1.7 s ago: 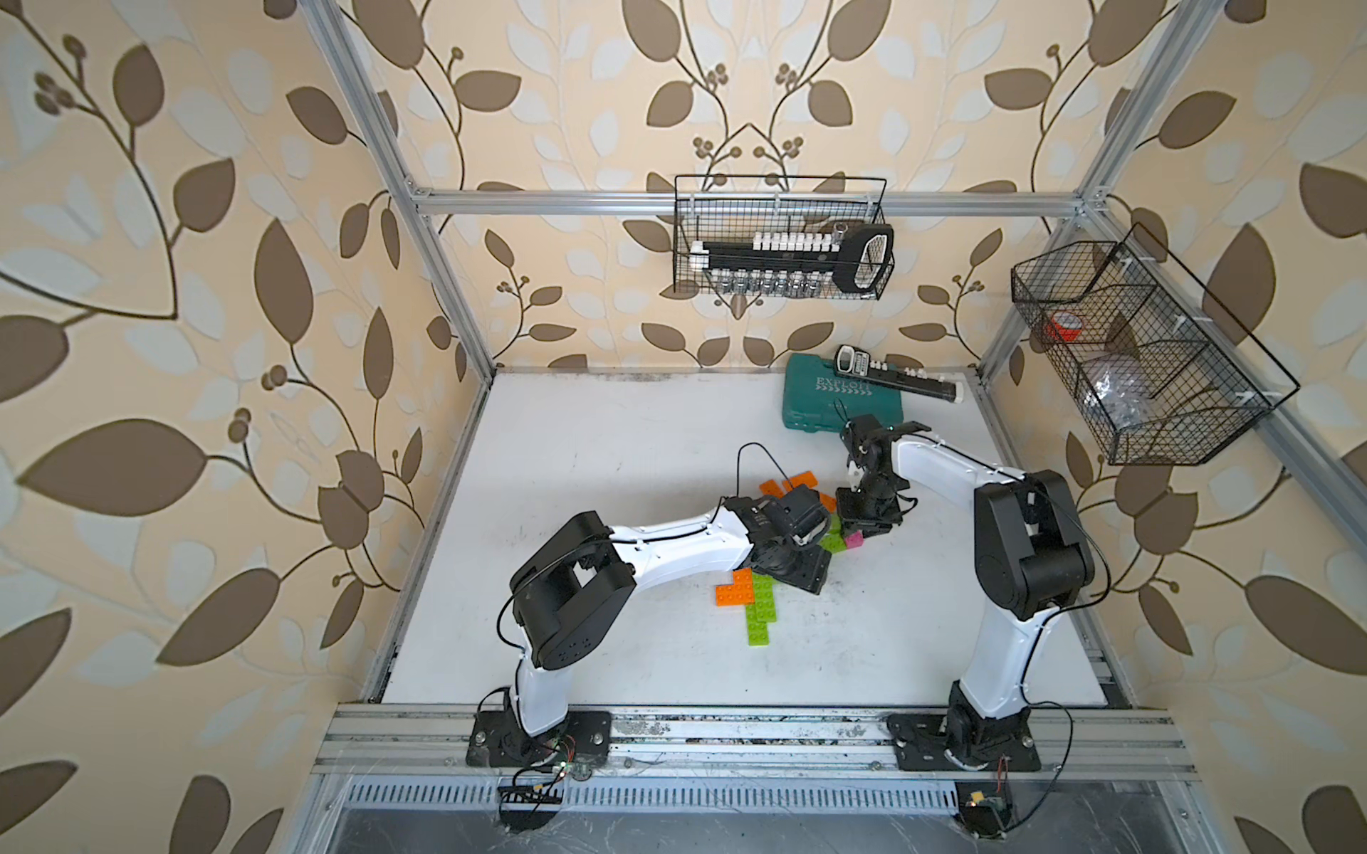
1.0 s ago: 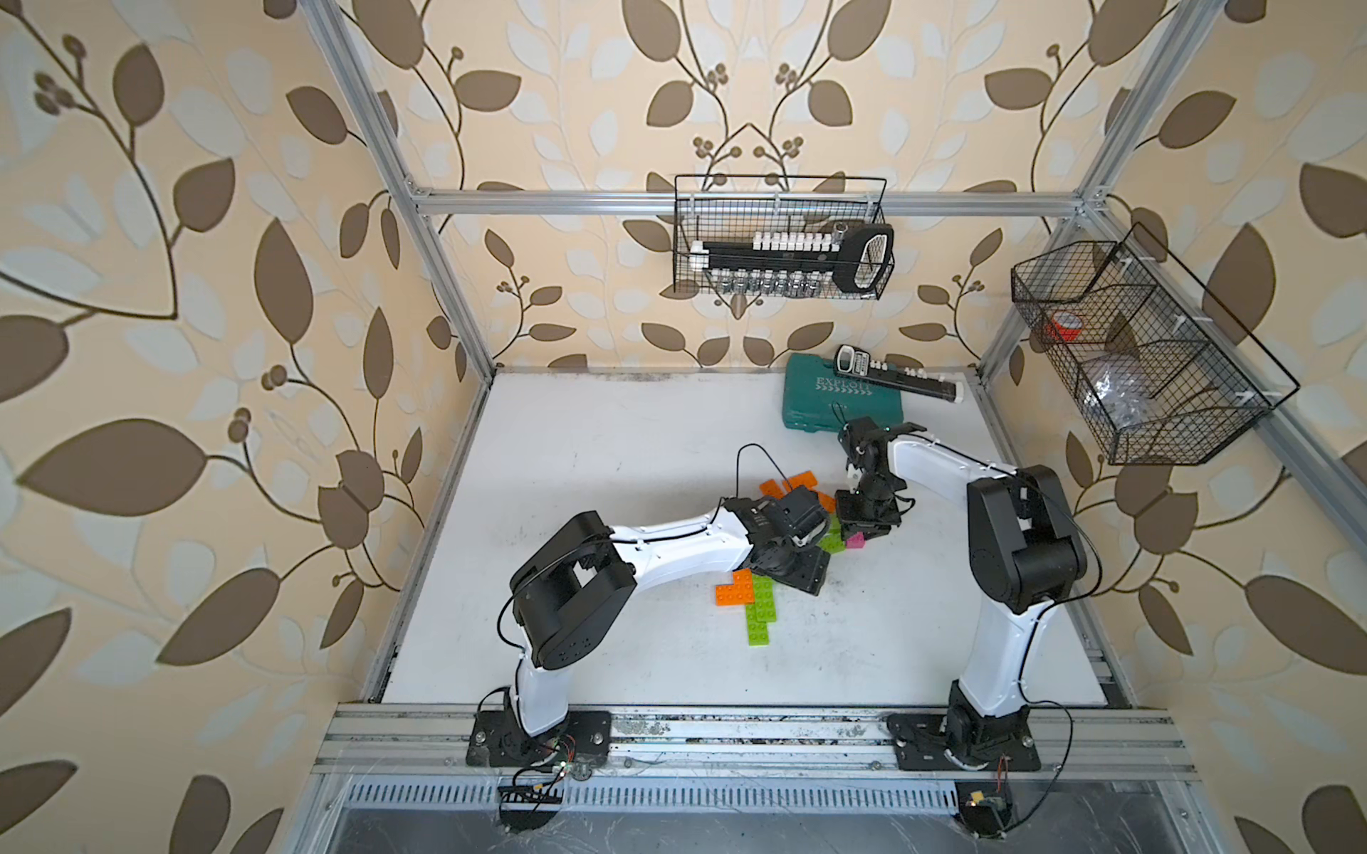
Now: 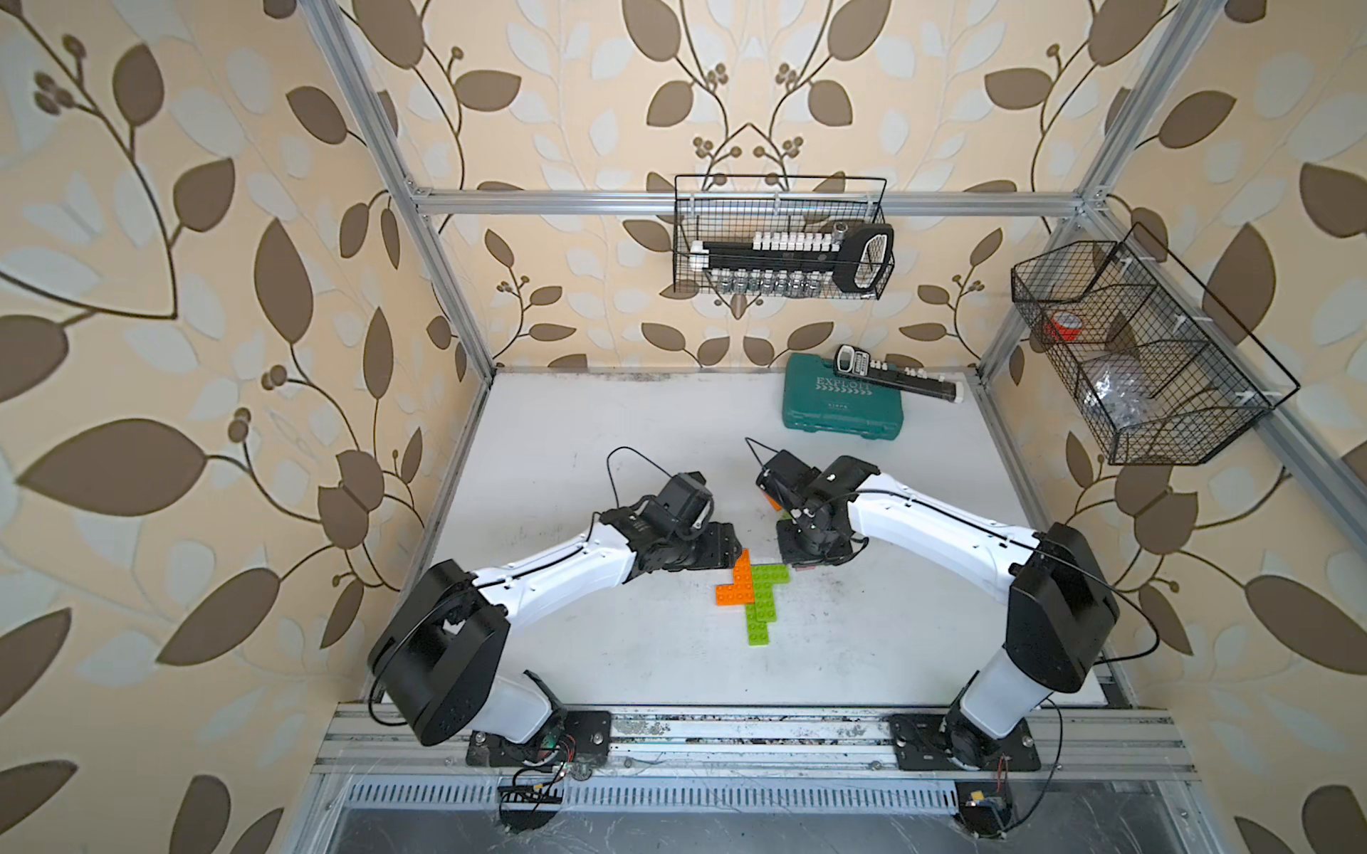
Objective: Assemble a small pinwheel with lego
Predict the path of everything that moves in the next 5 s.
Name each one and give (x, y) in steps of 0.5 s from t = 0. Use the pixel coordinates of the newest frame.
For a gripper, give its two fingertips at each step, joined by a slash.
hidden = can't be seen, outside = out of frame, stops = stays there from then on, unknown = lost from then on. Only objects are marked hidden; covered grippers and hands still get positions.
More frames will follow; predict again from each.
small pink brick: hidden hidden (752, 581) (752, 583) (750, 583) (750, 583) (750, 583) (750, 582) (750, 582) (751, 576) (735, 525)
orange and green lego pinwheel: (754, 594) (754, 594) (754, 594) (754, 594) (753, 594) (752, 594) (752, 594) (751, 593) (751, 591) (754, 586) (735, 535)
robot's left gripper: (704, 554)/(741, 551) (670, 566)/(704, 554) (671, 567)/(704, 555) (671, 566)/(705, 554) (672, 566)/(705, 553) (673, 566)/(706, 554) (674, 568)/(707, 556) (674, 569)/(707, 556) (674, 569)/(707, 556) (664, 561)/(696, 546) (641, 514)/(671, 494)
robot's right gripper: (797, 559)/(811, 558) (758, 579)/(772, 579) (744, 579)/(758, 579) (746, 582)/(760, 582) (746, 582)/(760, 583) (746, 582)/(760, 583) (746, 583)/(760, 583) (747, 580)/(761, 581) (746, 581)/(760, 581) (747, 579)/(760, 579) (731, 514)/(744, 514)

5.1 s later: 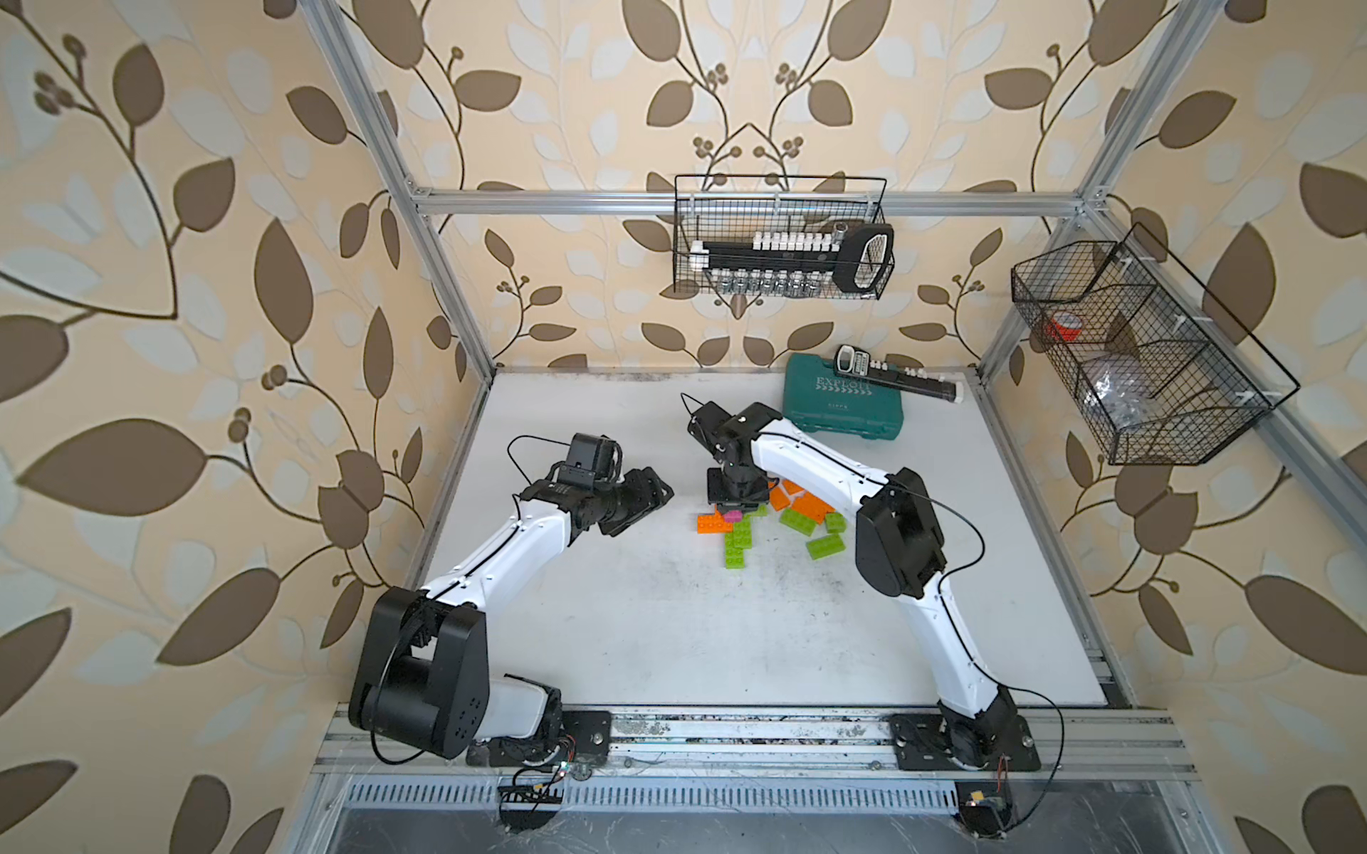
small pink brick: (731, 512) (724, 497) (720, 495) (724, 495) (724, 495) (724, 495) (711, 489) (711, 487) hidden hidden hidden
orange and green lego pinwheel: (731, 523) (724, 508) (720, 506) (724, 506) (724, 506) (724, 506) (711, 500) (711, 497) (711, 497) (711, 497) hidden
robot's left gripper: (641, 512)/(671, 493) (641, 519)/(671, 499) (641, 519)/(672, 499) (641, 520)/(671, 501) (640, 529)/(670, 509) (640, 529)/(671, 509) (640, 529)/(670, 510) (631, 516)/(667, 500) (725, 535)/(765, 537) (734, 537)/(773, 537) (723, 528)/(761, 526)
robot's right gripper: (726, 511)/(738, 511) (718, 496)/(731, 496) (713, 493)/(732, 494) (719, 490)/(735, 491) (727, 488)/(727, 488) (728, 492)/(728, 492) (714, 482)/(716, 482) (718, 460)/(731, 461) (798, 494)/(817, 494) (786, 478)/(818, 478) (785, 485)/(817, 480)

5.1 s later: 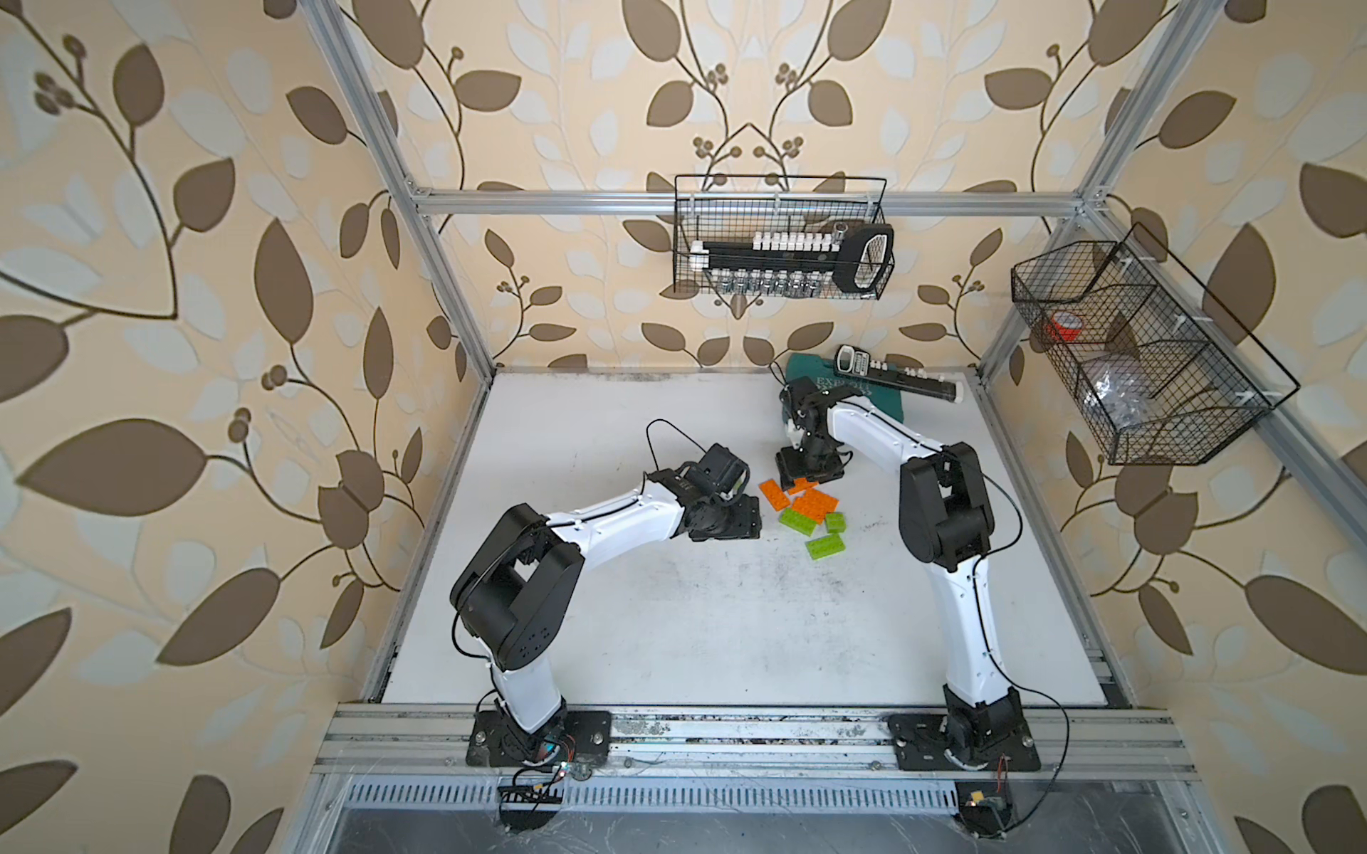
orange brick: (803, 483) (803, 483) hidden hidden hidden (745, 598) (747, 598) (757, 601) stops
robot's left gripper: (722, 528)/(760, 526) (718, 527)/(756, 524) (704, 521)/(742, 517) (659, 574)/(699, 568) (635, 595)/(674, 581) (687, 608)/(704, 606) (729, 597)/(740, 597) (732, 602)/(751, 603) (661, 553)/(692, 545) (645, 560)/(676, 550) (642, 560)/(674, 549)
robot's right gripper: (786, 487)/(817, 481) (787, 488)/(815, 484) (790, 484)/(816, 480) (762, 556)/(790, 544) (733, 623)/(764, 597) (766, 607)/(785, 601) (796, 580)/(812, 581) (813, 553)/(839, 555) (770, 505)/(798, 500) (766, 493)/(789, 487) (769, 501)/(786, 496)

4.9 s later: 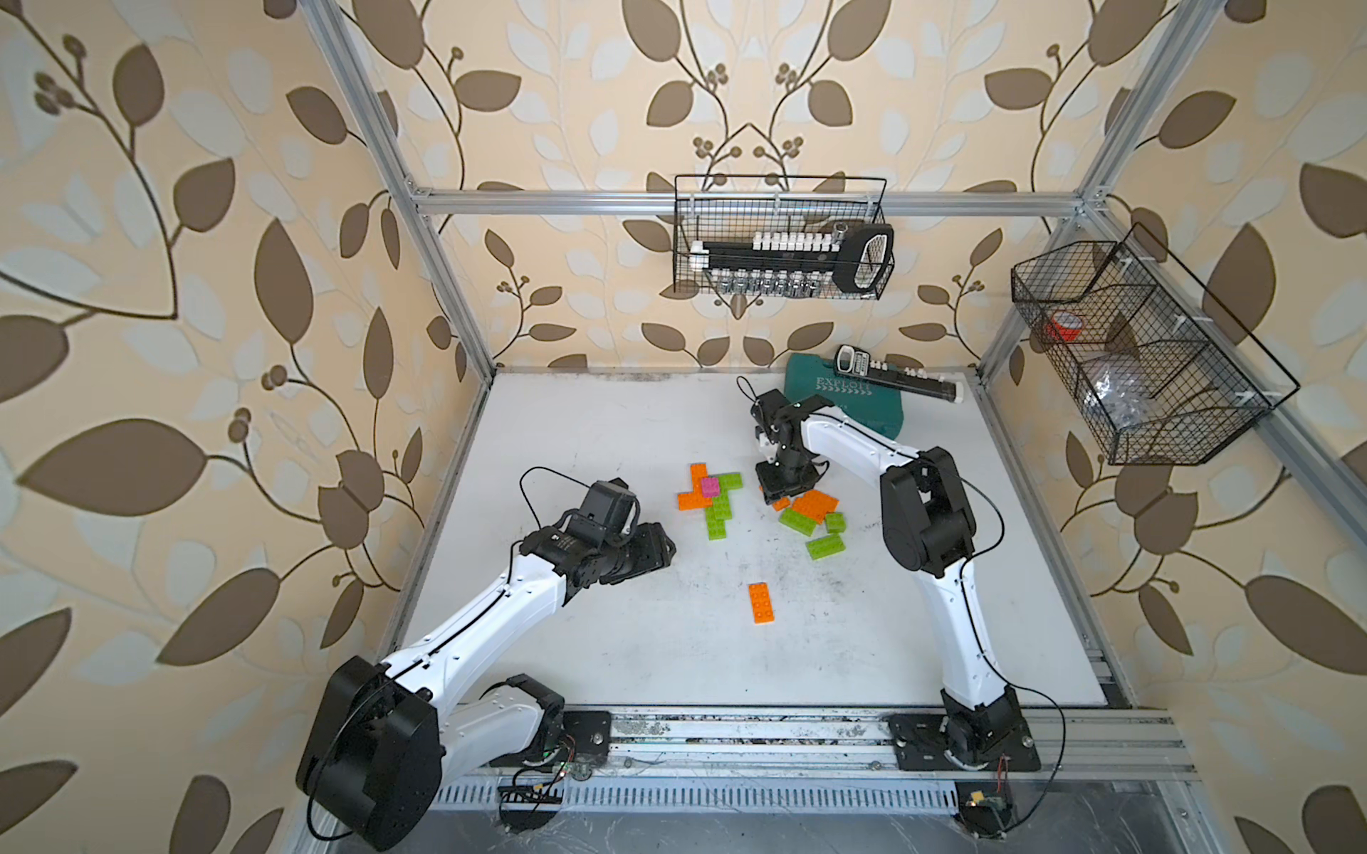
orange brick: (775, 495) (773, 495) (790, 516) (810, 574) (805, 583) (756, 555) (754, 566) stops
robot's left gripper: (642, 560)/(674, 549) (642, 560)/(673, 550) (640, 569)/(672, 558) (701, 598)/(735, 597) (711, 597)/(745, 596) (670, 580)/(703, 571) (666, 579)/(698, 568) (666, 579)/(698, 568) (665, 580)/(698, 569) (656, 579)/(692, 569) (704, 547)/(742, 547)
robot's right gripper: (769, 501)/(788, 495) (768, 503)/(780, 500) (773, 503)/(785, 501) (804, 580)/(817, 578) (800, 591)/(813, 589) (751, 562)/(764, 560) (749, 572)/(762, 571) (749, 576)/(761, 575) (746, 580)/(767, 577) (745, 575)/(773, 571) (799, 511)/(823, 512)

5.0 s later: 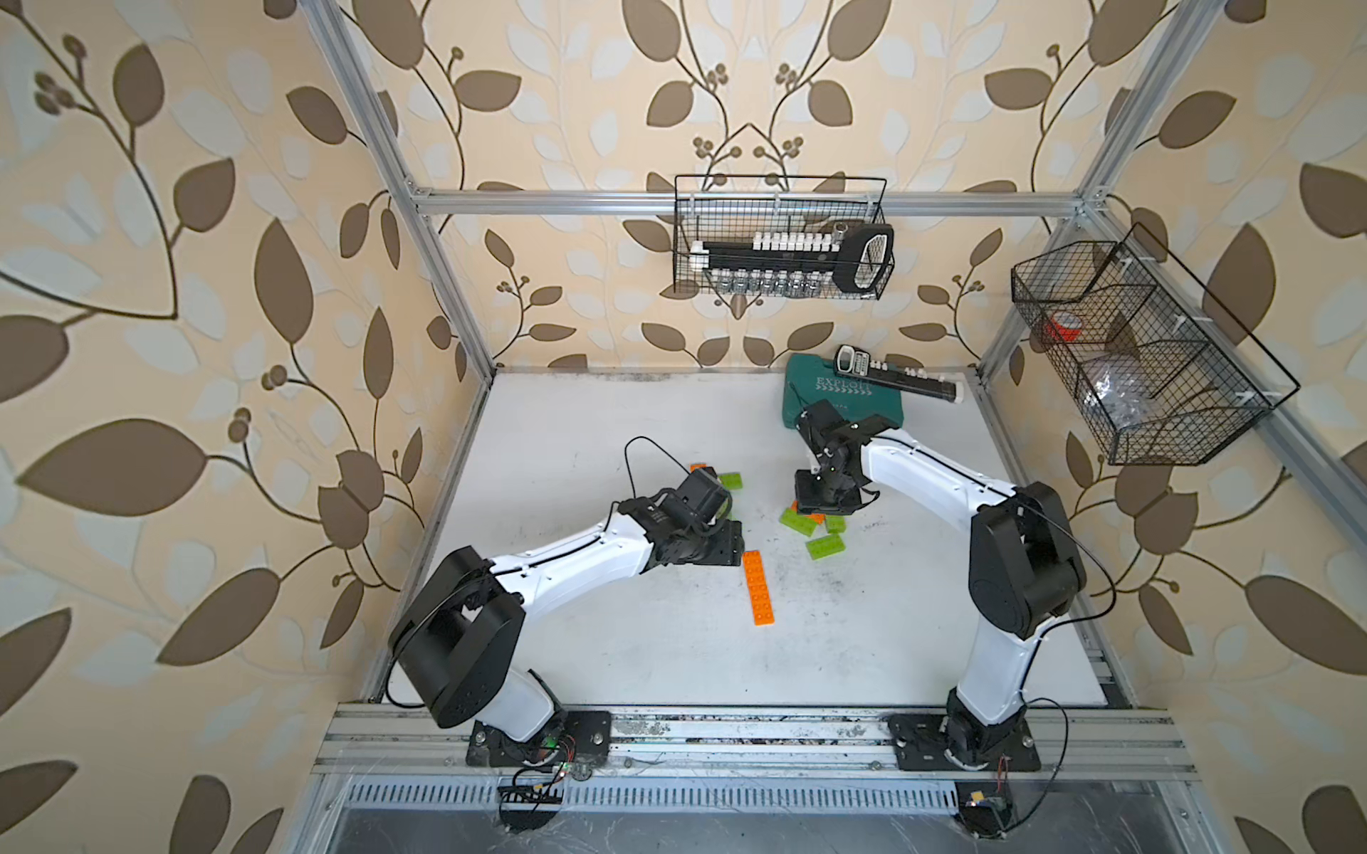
lime green brick: (797, 521) (797, 521) (799, 523) (797, 544) (810, 587) (799, 602) (803, 602) stops
robot's left gripper: (704, 547)/(742, 547) (718, 546)/(756, 548) (718, 546)/(756, 548) (706, 560)/(744, 561) (700, 577)/(738, 578) (707, 610)/(746, 611) (688, 593)/(726, 588) (649, 586)/(684, 573) (673, 588)/(711, 583) (729, 603)/(767, 605) (732, 598)/(769, 599)
robot's right gripper: (799, 511)/(823, 512) (790, 510)/(808, 510) (790, 522)/(808, 522) (781, 547)/(799, 546) (796, 587)/(818, 589) (801, 597)/(822, 595) (788, 613)/(820, 598) (791, 601)/(815, 592) (796, 591)/(824, 585) (805, 590)/(812, 588) (803, 598)/(808, 598)

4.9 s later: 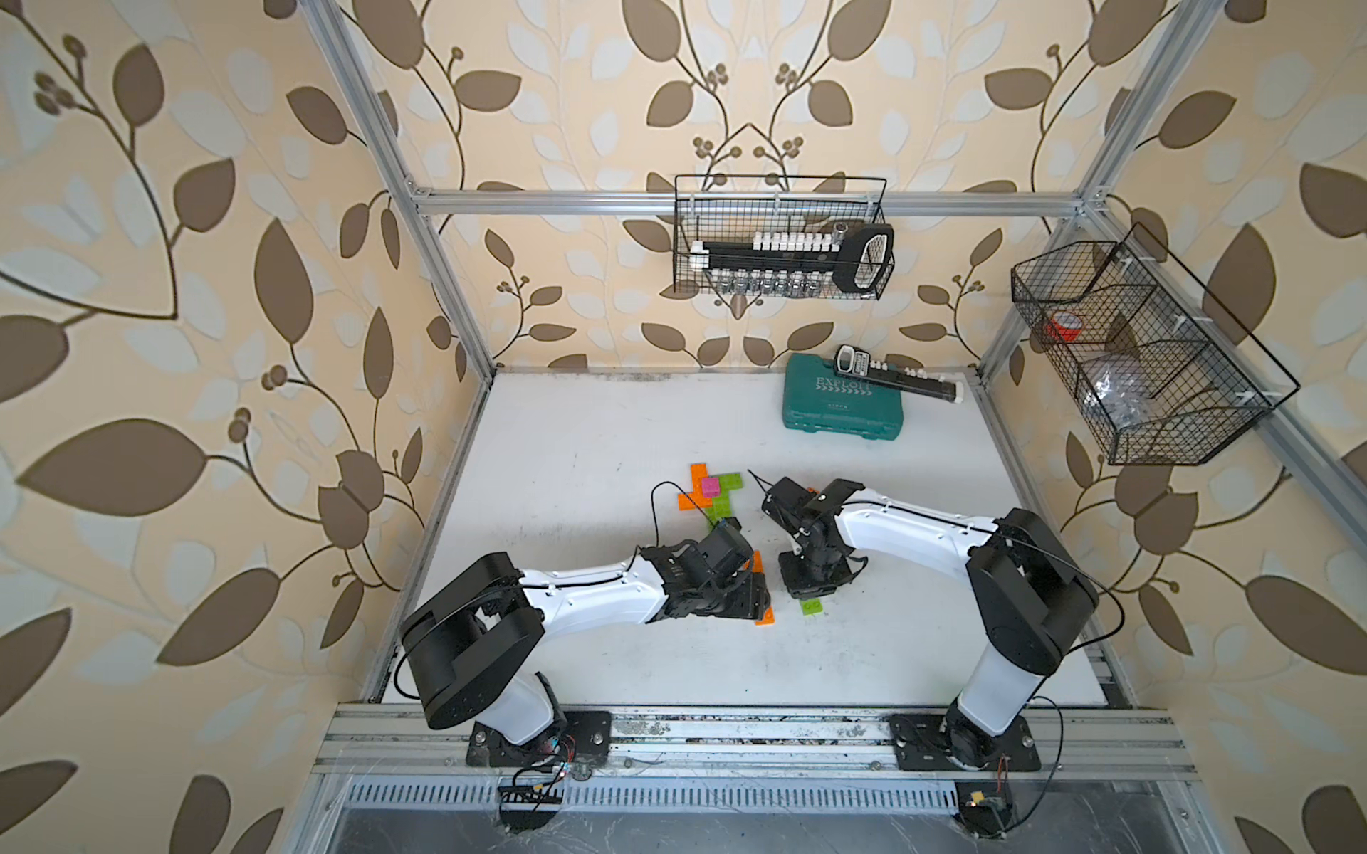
lime green brick: (810, 596) (810, 596) (809, 596) (807, 596) (784, 591) (769, 585) stops
robot's left gripper: (731, 600)/(769, 601) (722, 587)/(757, 586) (708, 569)/(742, 564) (709, 570)/(742, 564) (704, 567)/(736, 558) (697, 568)/(729, 559) (694, 570)/(726, 560) (693, 570)/(724, 560) (692, 571)/(723, 562) (682, 575)/(715, 566) (681, 575)/(715, 567)
robot's right gripper: (803, 597)/(808, 596) (803, 599)/(807, 598) (802, 599)/(807, 598) (803, 599)/(805, 598) (780, 594)/(783, 594) (764, 591)/(767, 590) stops

